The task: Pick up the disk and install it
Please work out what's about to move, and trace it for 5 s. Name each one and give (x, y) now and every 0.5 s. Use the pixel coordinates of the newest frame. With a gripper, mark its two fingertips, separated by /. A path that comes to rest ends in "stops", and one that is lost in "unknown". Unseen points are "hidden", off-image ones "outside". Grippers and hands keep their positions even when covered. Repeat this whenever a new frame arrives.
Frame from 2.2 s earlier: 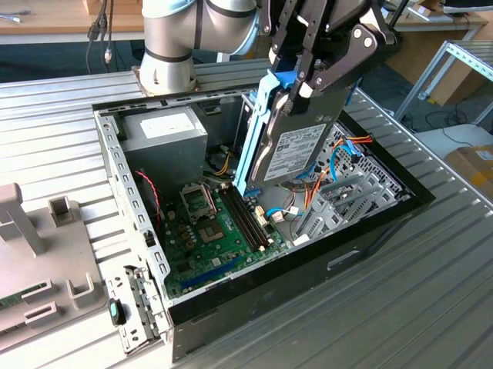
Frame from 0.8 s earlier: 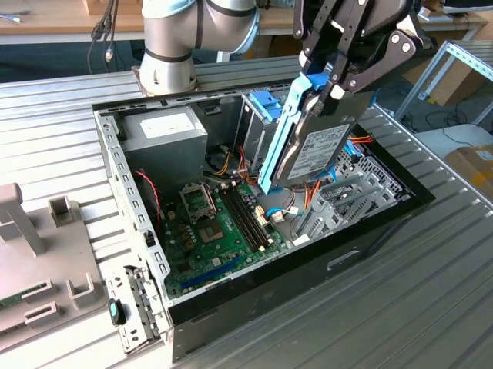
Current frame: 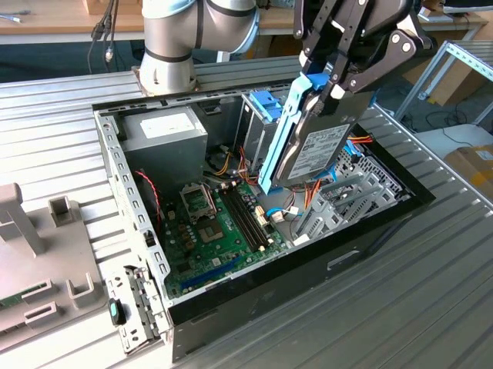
gripper: (307, 93)/(322, 111) (308, 93)/(324, 110) (309, 93)/(325, 110) (309, 93)/(325, 110) (312, 93)/(327, 110) (313, 94)/(329, 111) stops

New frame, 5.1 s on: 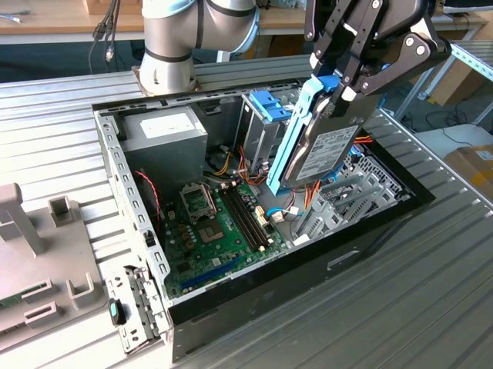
hard disk in blue caddy: (329, 133) (329, 133) (331, 133) (336, 133) (341, 133) (347, 133) (353, 132) (360, 130) (367, 127) (374, 125) (376, 125)
gripper: (316, 95)/(332, 112) (316, 95)/(333, 112) (319, 97)/(335, 114) (320, 99)/(337, 116) (325, 98)/(342, 115) (334, 96)/(351, 113) (345, 94)/(361, 110) (352, 93)/(369, 109) (365, 90)/(381, 106) (372, 89)/(388, 104) (375, 88)/(391, 103)

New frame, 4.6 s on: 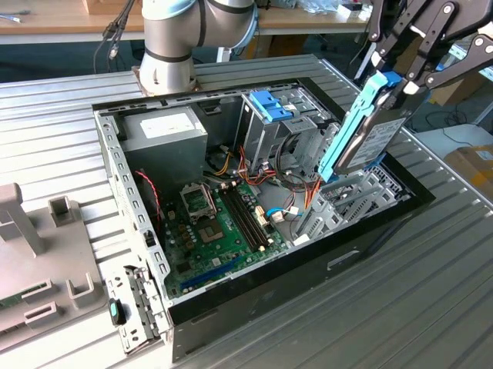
hard disk in blue caddy: (376, 125) (376, 125) (377, 125) (377, 124) (380, 123) (382, 125) (382, 128) (383, 132) (381, 135) (380, 139) (378, 143)
gripper: (373, 89)/(389, 104) (375, 88)/(391, 103) (375, 88)/(391, 103) (375, 88)/(391, 103) (379, 87)/(395, 102) (380, 87)/(396, 102) (381, 89)/(398, 104) (381, 94)/(397, 108) (381, 101)/(396, 115) (379, 105)/(395, 119) (378, 109)/(393, 124)

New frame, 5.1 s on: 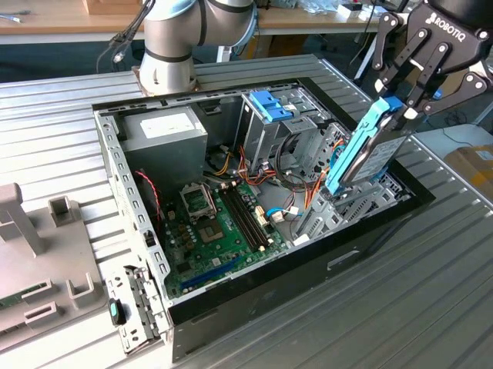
hard disk in blue caddy: (377, 144) (376, 145) (375, 147) (370, 155) (367, 159) (364, 165) (359, 173) (355, 181) (352, 184) (349, 189) (340, 202)
gripper: (377, 110)/(392, 125) (376, 112)/(391, 126) (375, 114)/(390, 128) (372, 119)/(387, 134) (368, 127)/(382, 141) (365, 134)/(378, 148) (360, 145)/(373, 159) (357, 152)/(370, 166) (354, 158)/(366, 172) (352, 161)/(364, 175) (351, 164)/(363, 177)

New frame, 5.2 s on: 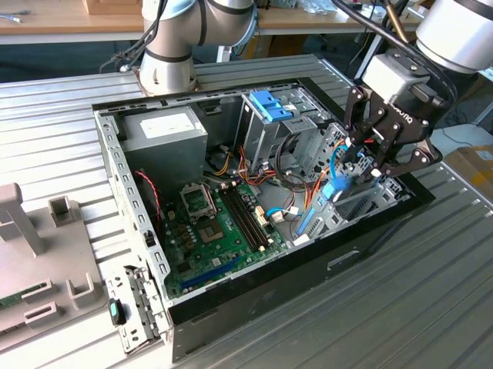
gripper: (351, 164)/(363, 178) (349, 162)/(365, 179) (349, 162)/(364, 180) (349, 162)/(365, 180) (351, 161)/(366, 178) (355, 157)/(371, 173) (356, 156)/(371, 173) (356, 156)/(371, 173) (356, 156)/(371, 173) (357, 156)/(372, 173) (360, 155)/(377, 171)

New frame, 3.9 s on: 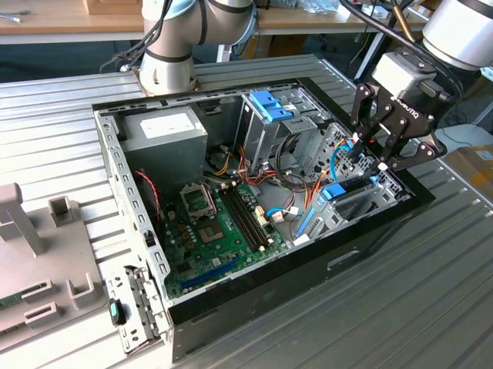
gripper: (356, 156)/(371, 173) (356, 156)/(372, 173) (360, 155)/(376, 171) (363, 154)/(380, 169) (372, 150)/(389, 165) (379, 148)/(396, 163) (378, 149)/(397, 162) (379, 149)/(398, 161) (378, 148)/(397, 160) (380, 146)/(399, 157) (379, 146)/(399, 156)

